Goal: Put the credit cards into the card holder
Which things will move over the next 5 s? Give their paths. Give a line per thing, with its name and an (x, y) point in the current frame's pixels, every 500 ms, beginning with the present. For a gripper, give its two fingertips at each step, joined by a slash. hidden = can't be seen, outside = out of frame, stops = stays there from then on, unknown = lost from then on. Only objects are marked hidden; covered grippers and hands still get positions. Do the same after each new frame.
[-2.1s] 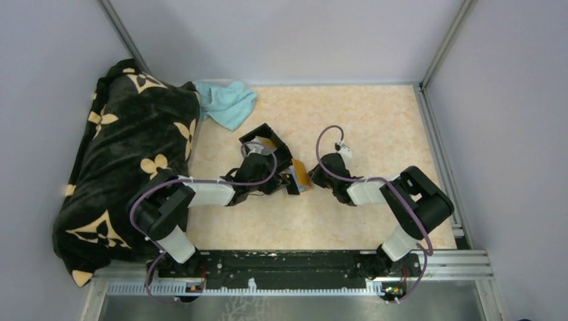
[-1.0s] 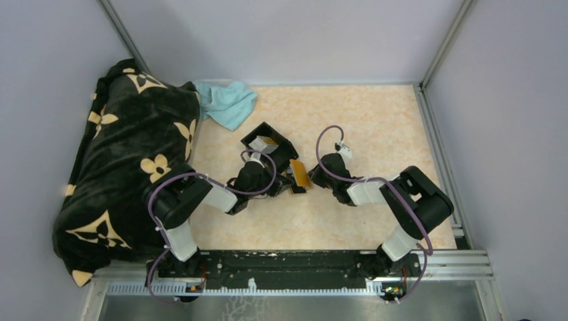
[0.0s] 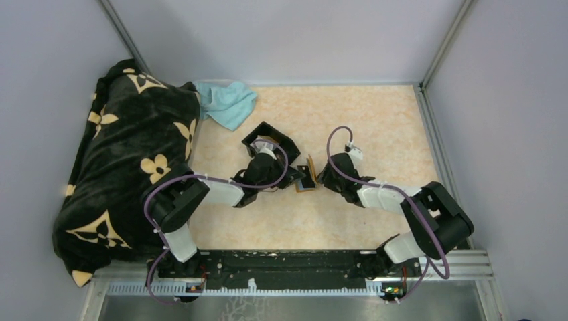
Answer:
black credit card: (306, 176) (312, 179) (320, 177) (328, 179) (335, 184) (337, 187) (338, 188) (339, 189) (330, 185) (320, 178) (315, 174)
orange card holder: (306, 175) (313, 174) (321, 173) (328, 174) (334, 175) (337, 176) (339, 177) (340, 177) (339, 179) (333, 187) (317, 194)
robot's left gripper: (305, 175)/(305, 175) (314, 174)/(314, 174) (316, 173)/(316, 173) (327, 177)/(327, 177) (335, 181)/(335, 181) (337, 183)/(337, 183) (337, 185)/(337, 185) (339, 186)/(339, 186) (329, 183)/(329, 183) (318, 175)/(318, 175) (314, 171)/(314, 171)
robot's right gripper: (320, 177)/(329, 181) (330, 181)/(340, 186) (340, 185)/(351, 189) (339, 173)/(350, 177) (336, 169)/(348, 173) (335, 169)/(347, 172) (337, 170)/(349, 173) (345, 171)/(350, 172) (357, 173)/(358, 174) (342, 185)/(343, 186) (329, 185)/(330, 185)

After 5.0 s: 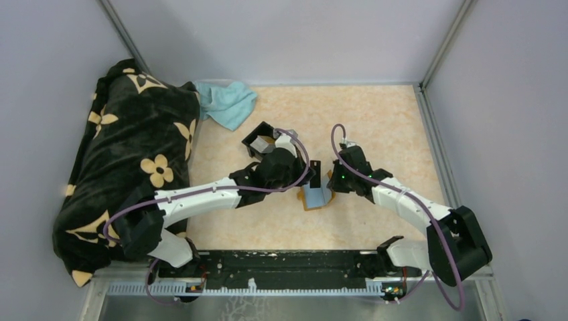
black credit card: (315, 174) (307, 193) (306, 198) (306, 198) (305, 198) (305, 198) (304, 198) (304, 198) (303, 198) (297, 199) (304, 194)
robot's left gripper: (314, 172)/(314, 172) (306, 190)/(306, 190) (303, 195)/(303, 195) (303, 195)/(303, 195) (303, 195)/(303, 195) (302, 195)/(302, 195) (301, 195)/(301, 195) (301, 195)/(301, 195) (301, 196)/(301, 196) (296, 196)/(296, 196) (303, 190)/(303, 190)
robot's right gripper: (329, 185)/(329, 186) (329, 190)/(329, 190) (334, 196)/(334, 196) (335, 192)/(342, 195) (339, 190)/(347, 193) (342, 192)/(350, 194) (348, 181)/(356, 183) (332, 173)/(332, 173) (333, 198)/(333, 199) stops

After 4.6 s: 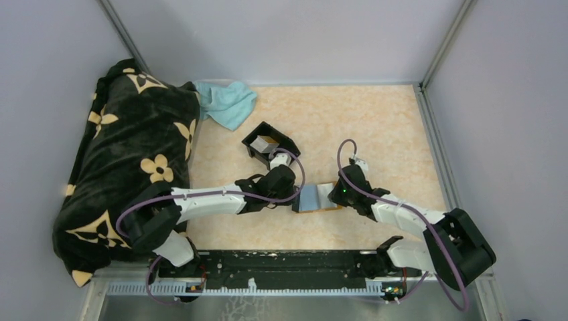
black credit card: (296, 200) (305, 193) (309, 195) stops
robot's left gripper: (296, 196)/(296, 196) (304, 190)/(304, 190) (309, 196)/(309, 196) (311, 194)/(311, 194) (312, 191)/(312, 191) (317, 186)/(317, 186) (312, 189)/(312, 189) stops

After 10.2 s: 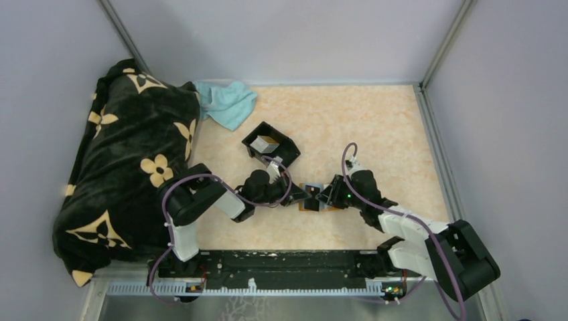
black credit card: (312, 198) (311, 198) (310, 199) (317, 197) (323, 196) (329, 195) stops
robot's right gripper: (317, 195)/(321, 197) (314, 197)/(317, 198) (315, 196)/(315, 196) (326, 191)/(326, 191) (332, 191)/(333, 191) (334, 193)/(334, 193) (332, 193)/(332, 193) (330, 193)/(330, 194) (330, 194)/(330, 195) (329, 194)/(334, 196) (335, 196)/(340, 197)

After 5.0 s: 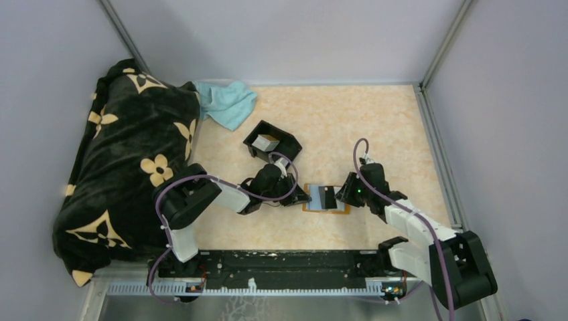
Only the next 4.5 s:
robot's left gripper: (310, 200)/(311, 199) (310, 200)/(311, 200) (311, 201)/(311, 201) (309, 201)/(311, 200) (293, 180)/(299, 179) (251, 169)/(264, 163) (243, 174)/(255, 166) (245, 176)/(256, 168) (251, 171)/(261, 162) (257, 166)/(267, 158)
robot's right gripper: (336, 196)/(340, 197) (339, 197)/(340, 197) (330, 198)/(330, 198) (331, 199)/(331, 199) (326, 170)/(332, 170) (284, 126)/(291, 123) (267, 127)/(273, 124) (260, 138)/(266, 135) stops

